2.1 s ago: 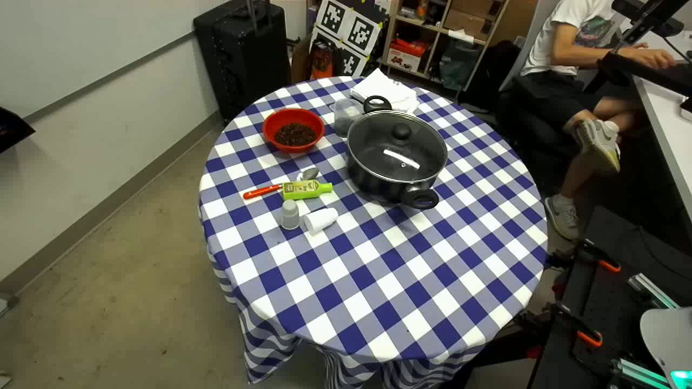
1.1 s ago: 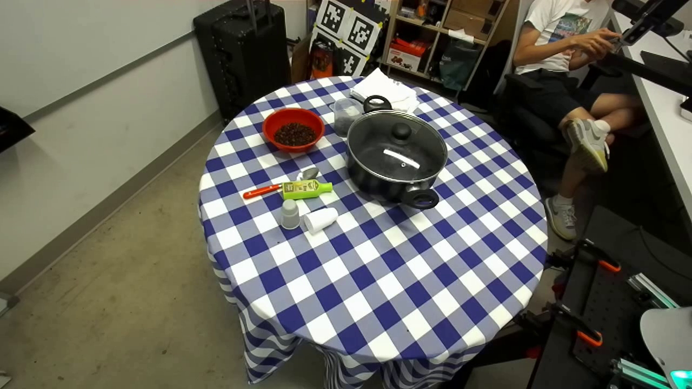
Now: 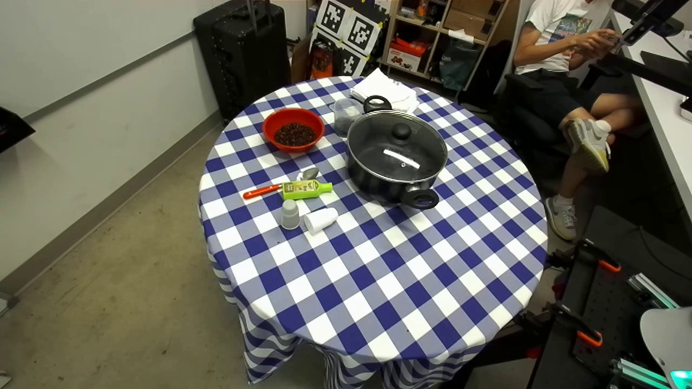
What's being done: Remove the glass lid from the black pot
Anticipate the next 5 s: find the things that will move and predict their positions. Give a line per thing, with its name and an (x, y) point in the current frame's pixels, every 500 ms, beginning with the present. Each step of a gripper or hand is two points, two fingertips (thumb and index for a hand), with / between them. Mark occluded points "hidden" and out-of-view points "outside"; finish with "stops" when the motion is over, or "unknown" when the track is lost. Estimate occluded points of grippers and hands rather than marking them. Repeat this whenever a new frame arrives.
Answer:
human hand on the left: (604, 35)/(616, 33) (605, 34)/(619, 33) (606, 36)/(620, 36) (608, 38)/(620, 39) outside outside outside outside (616, 20)/(629, 21) stops
human hand on the right: (605, 44)/(614, 46) (605, 45)/(614, 47) (608, 46)/(617, 48) (615, 50)/(626, 52) (625, 57)/(638, 57) (641, 59)/(655, 57) (635, 50)/(647, 50) (627, 40)/(636, 42) (619, 32)/(627, 35) stops
gripper: (640, 17)/(625, 41) (640, 17)/(625, 41) (640, 17)/(625, 41) (640, 17)/(625, 41) (640, 17)/(625, 41) (633, 19)/(618, 43) (560, 20)/(548, 46) (487, 23)/(478, 46) (437, 49)/(428, 70) (422, 73)/(414, 93) (414, 93)/(406, 113)

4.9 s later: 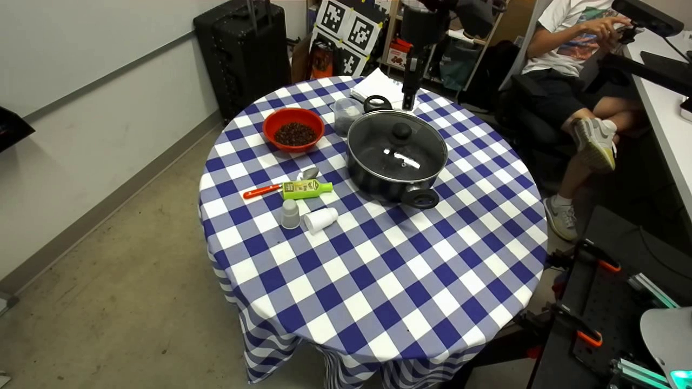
gripper: (416, 88)/(408, 108) (414, 102)/(405, 122) (413, 115)/(400, 132) (411, 123)/(396, 139) (416, 114)/(397, 131) (416, 119)/(397, 137) (414, 123)/(395, 141) (412, 122)/(393, 140) (408, 128)/(398, 138) stops

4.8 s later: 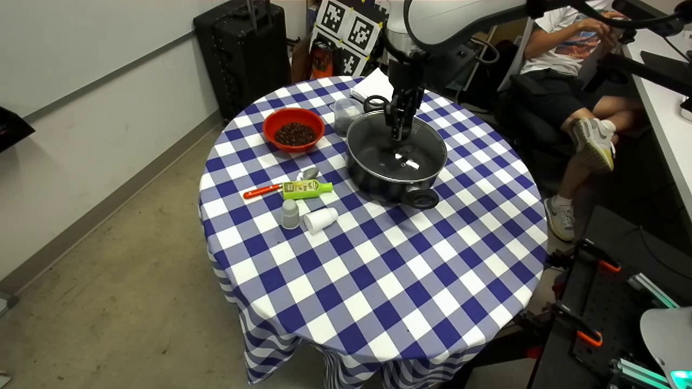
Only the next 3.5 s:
glass lid with black knob: (397, 146) (396, 111) (444, 42) (460, 78) (475, 115) (484, 146) (478, 159) (478, 164)
gripper: (408, 128)/(398, 138) (407, 92)/(400, 99) (463, 25)/(455, 31) (504, 59)/(494, 66) (503, 113)/(491, 120) (497, 134)/(485, 139) (489, 148)/(476, 152) (490, 154)/(478, 157)

